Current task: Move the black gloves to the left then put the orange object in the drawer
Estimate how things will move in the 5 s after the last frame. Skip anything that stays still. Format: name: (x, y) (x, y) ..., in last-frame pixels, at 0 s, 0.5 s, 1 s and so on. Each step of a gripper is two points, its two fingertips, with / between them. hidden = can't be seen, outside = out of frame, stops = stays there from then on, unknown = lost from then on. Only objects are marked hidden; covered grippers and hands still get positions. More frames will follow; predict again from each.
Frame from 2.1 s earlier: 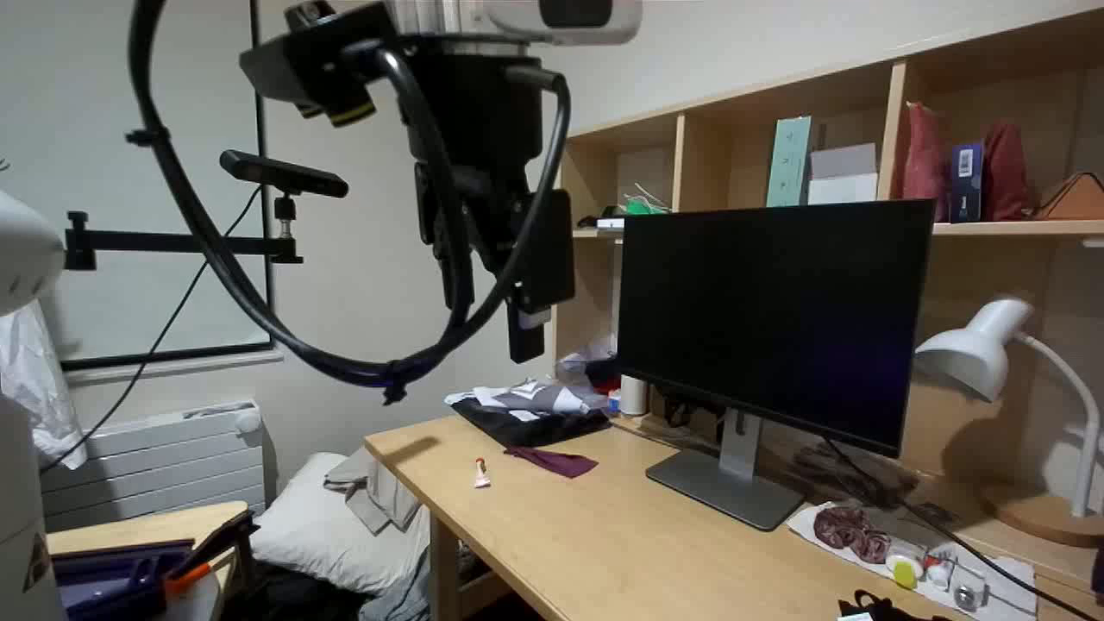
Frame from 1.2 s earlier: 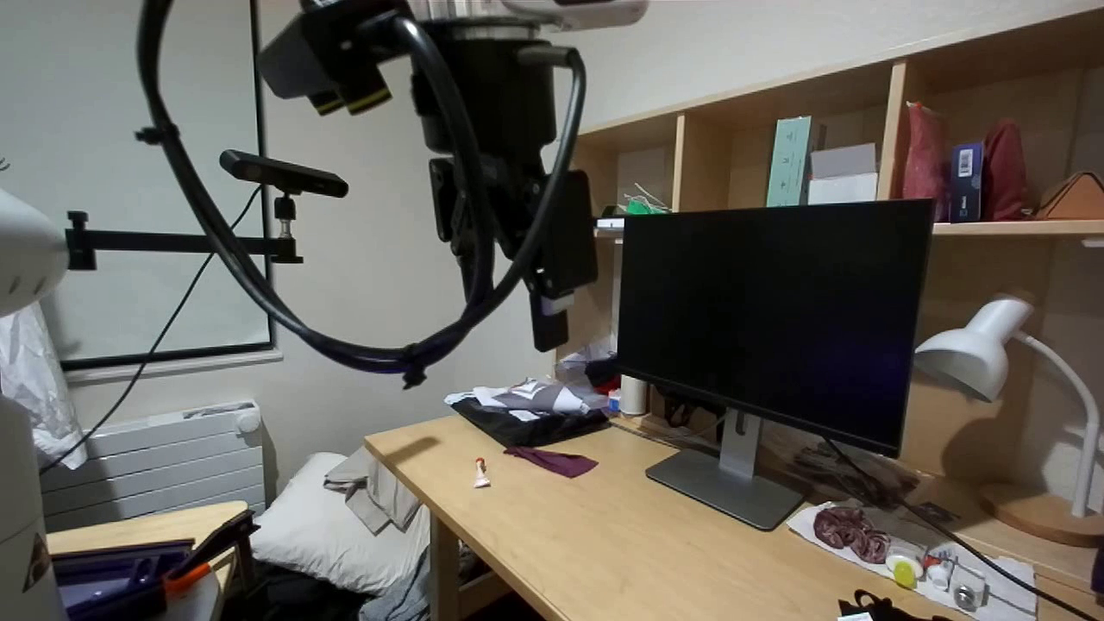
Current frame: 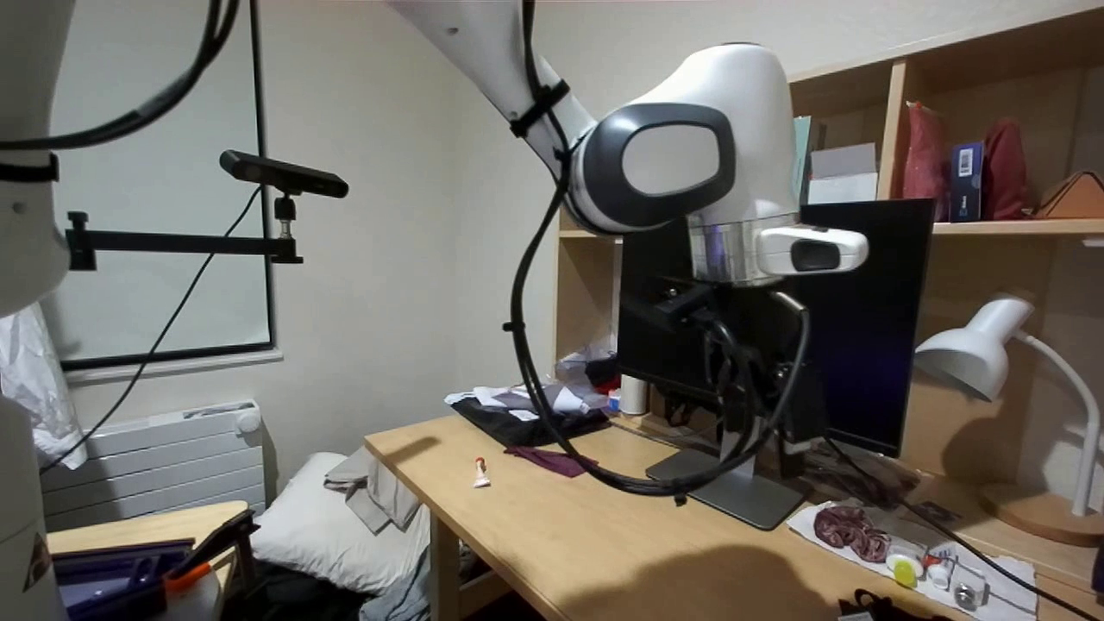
gripper: (787, 474)/(736, 433) (868, 502)/(817, 454) (862, 503)/(812, 456) (915, 617)/(863, 548) outside outside outside outside outside outside outside

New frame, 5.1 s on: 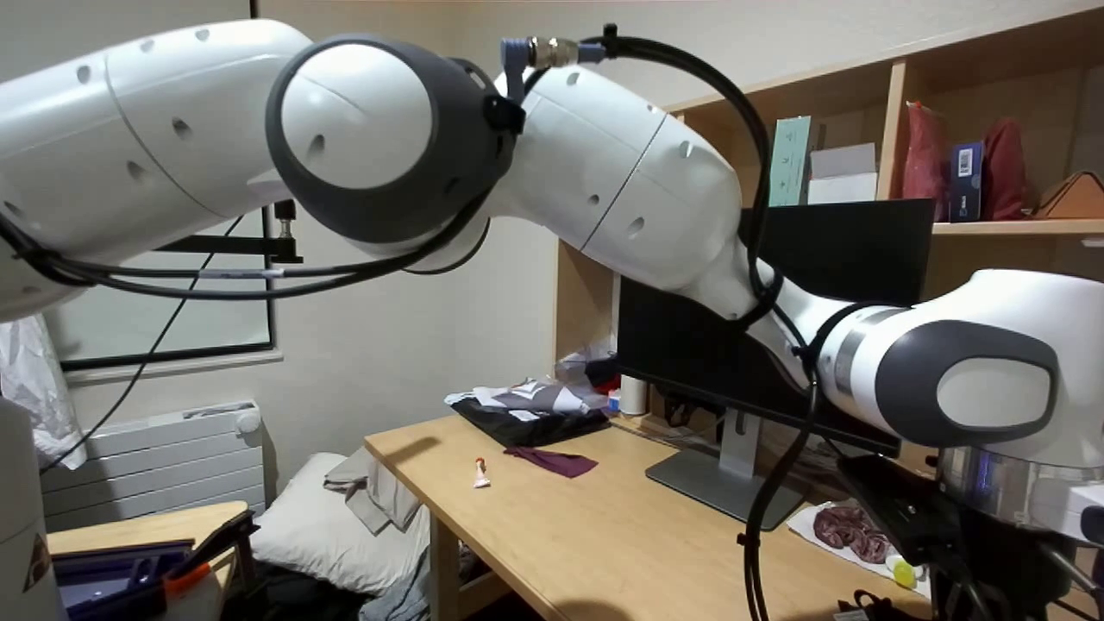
black gloves with tag: hidden hidden hidden hidden hidden (983, 561) (922, 482) (801, 400) (677, 429) (571, 504) (513, 522)
gripper: outside outside outside outside outside (1027, 601)/(1022, 595) (920, 420)/(916, 417) (789, 303)/(786, 302) (673, 367)/(671, 366) (564, 454)/(562, 452) (498, 476)/(496, 474)

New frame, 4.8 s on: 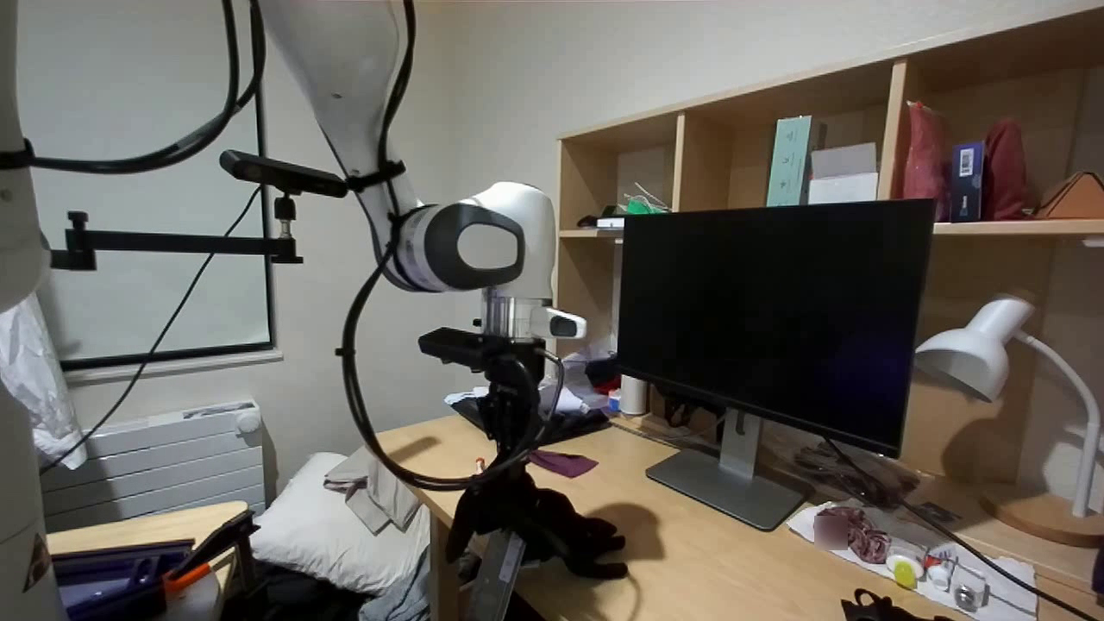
black gloves with tag: (524, 536) (497, 503) (495, 492) (550, 418) (518, 431) (526, 451) (535, 477) stops
gripper: (514, 478)/(511, 477) (491, 444)/(489, 443) (495, 434)/(492, 433) (543, 366)/(540, 366) (518, 384)/(516, 383) (534, 406)/(532, 405) (563, 421)/(548, 417) (578, 404)/(545, 397) (630, 369)/(589, 365) (666, 409)/(619, 401) (641, 449)/(592, 429)

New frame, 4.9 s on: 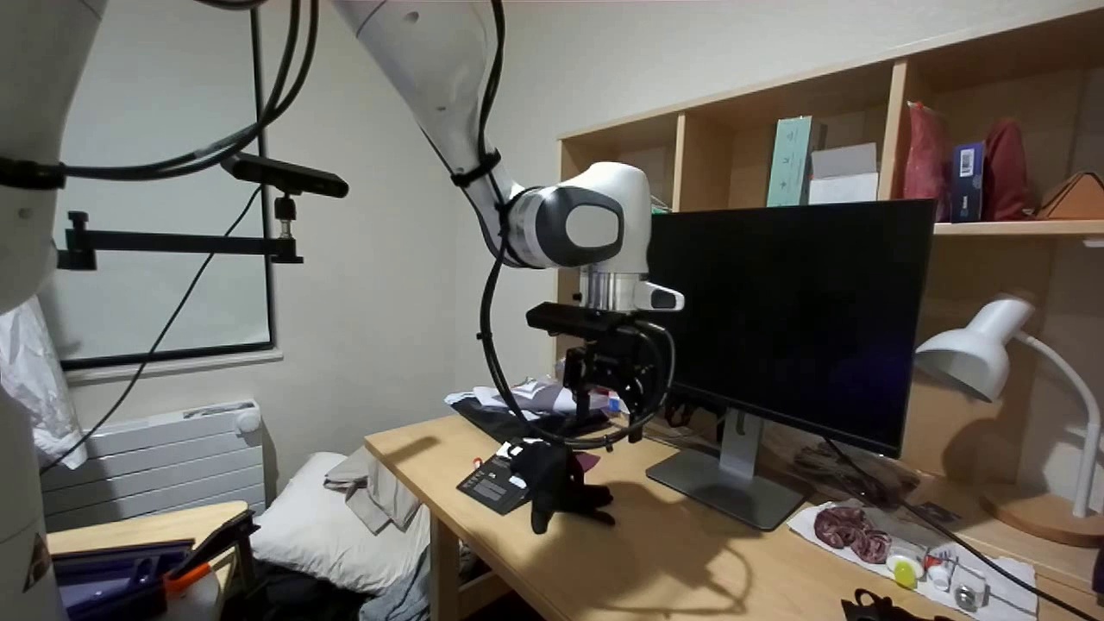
gripper: (634, 439)/(585, 421) (702, 499)/(641, 481) (705, 504)/(643, 488) (731, 578)/(660, 544) outside/(699, 603) outside outside outside outside outside outside

